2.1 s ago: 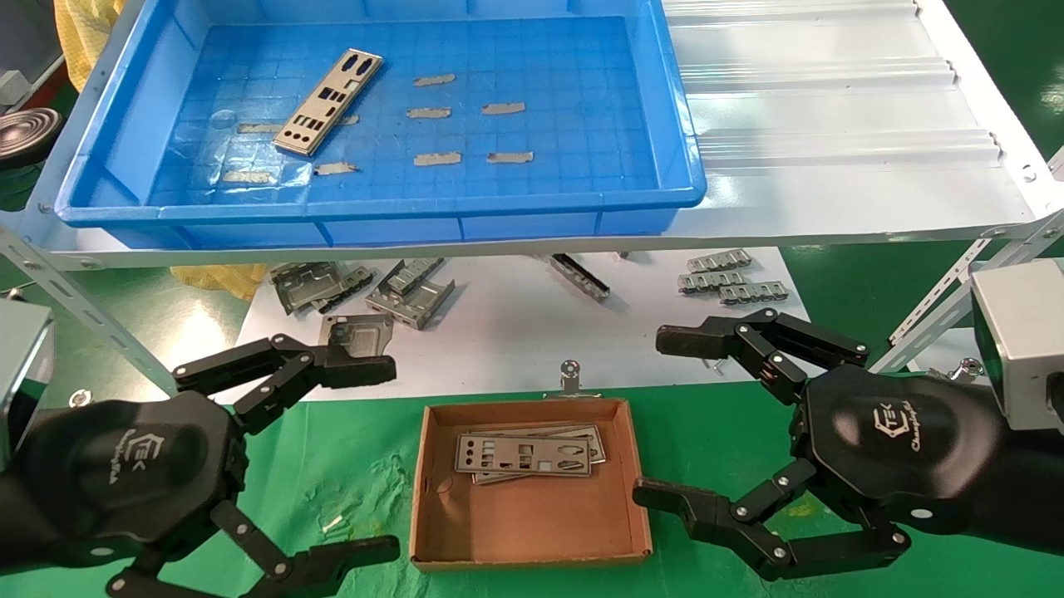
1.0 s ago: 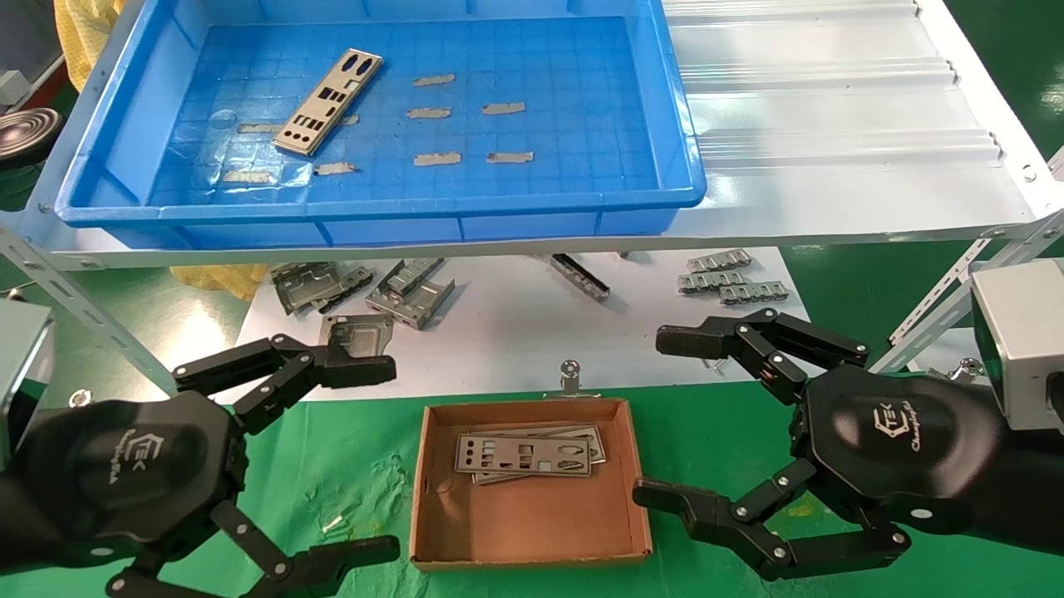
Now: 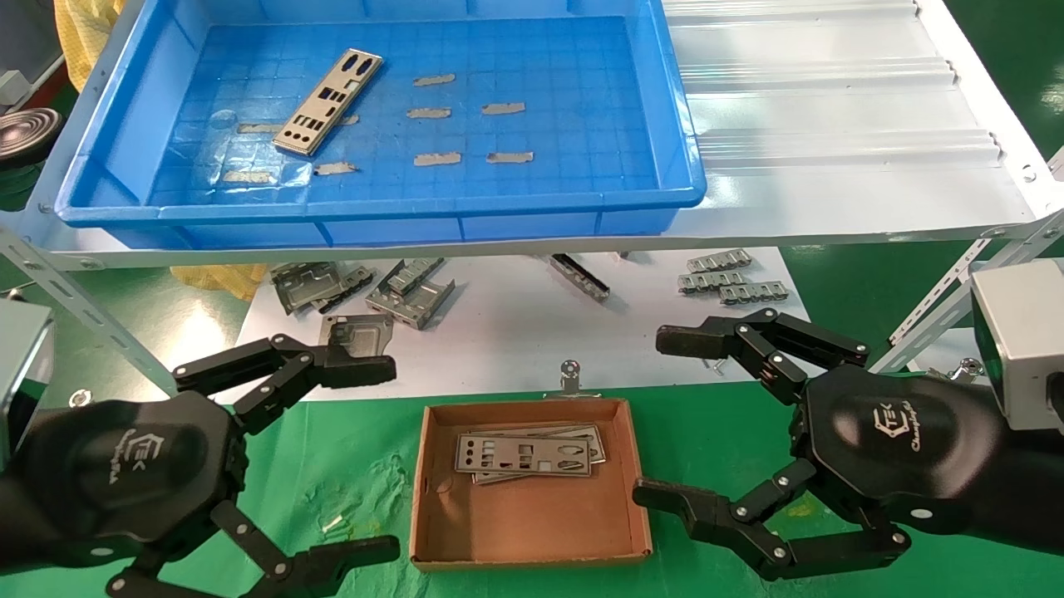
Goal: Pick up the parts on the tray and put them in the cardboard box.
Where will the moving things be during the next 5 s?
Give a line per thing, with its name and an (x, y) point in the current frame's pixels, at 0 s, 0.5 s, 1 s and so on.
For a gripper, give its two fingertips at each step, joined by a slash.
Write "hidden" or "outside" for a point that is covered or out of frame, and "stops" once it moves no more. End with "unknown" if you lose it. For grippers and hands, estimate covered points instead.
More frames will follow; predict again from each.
robot's left gripper: (376, 522)/(376, 377) (376, 522)/(376, 377) (376, 522)/(376, 377) (376, 522)/(376, 377) (381, 487)/(376, 348) (404, 242)/(372, 153) (390, 70)/(339, 18) (366, 51)/(306, 13) (369, 70)/(309, 39) (365, 70)/(313, 45) (357, 65)/(327, 48)
robot's right gripper: (645, 488)/(659, 334) (643, 485)/(657, 335) (633, 467)/(646, 345) (621, 429)/(628, 370) (619, 405)/(621, 391) (620, 402)/(620, 394) (619, 406)/(621, 390) (621, 432)/(629, 369) (633, 468)/(647, 344) (643, 486)/(658, 335) (645, 488)/(659, 334)

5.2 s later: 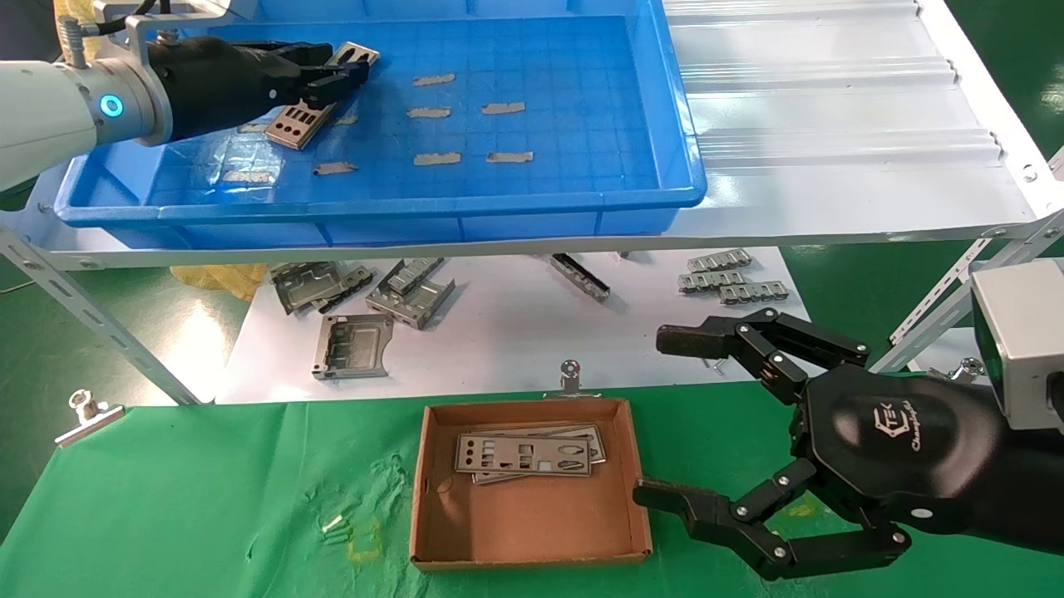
metal I/O shield plate: (322, 95) (349, 101) (375, 107) (382, 99) (396, 115) (432, 180) (447, 239) (485, 361) (516, 444) (525, 444) (531, 444)
metal I/O shield plate: (322, 98) (322, 98) (321, 98) (315, 109) hidden (309, 120) stops
robot's left gripper: (353, 57)/(329, 44) (351, 17)/(327, 4) (407, 56)/(388, 35) (443, 136)/(431, 104) (442, 92)/(428, 60) (474, 171)/(466, 135) (490, 219)/(483, 184) (529, 341)/(523, 311) (551, 450)/(548, 422) (558, 441)/(555, 415) (565, 441)/(563, 414)

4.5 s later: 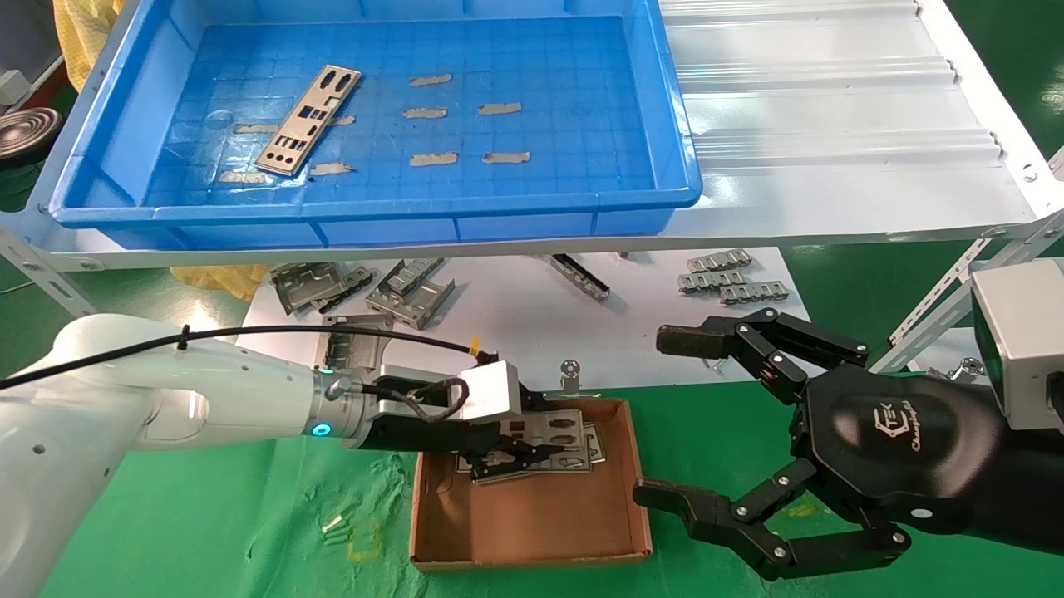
metal I/O shield plate: (525, 444) (531, 444) (538, 448) (546, 456) (554, 472) stops
robot's left gripper: (558, 441)/(555, 415) (565, 441)/(563, 414) (565, 446)/(563, 409) (562, 444)/(554, 385) (541, 389)/(517, 328) (524, 341)/(491, 291) (518, 338)/(486, 286) (487, 333)/(457, 274) (445, 354)/(421, 278) (400, 434)/(388, 322) (371, 544)/(374, 390)

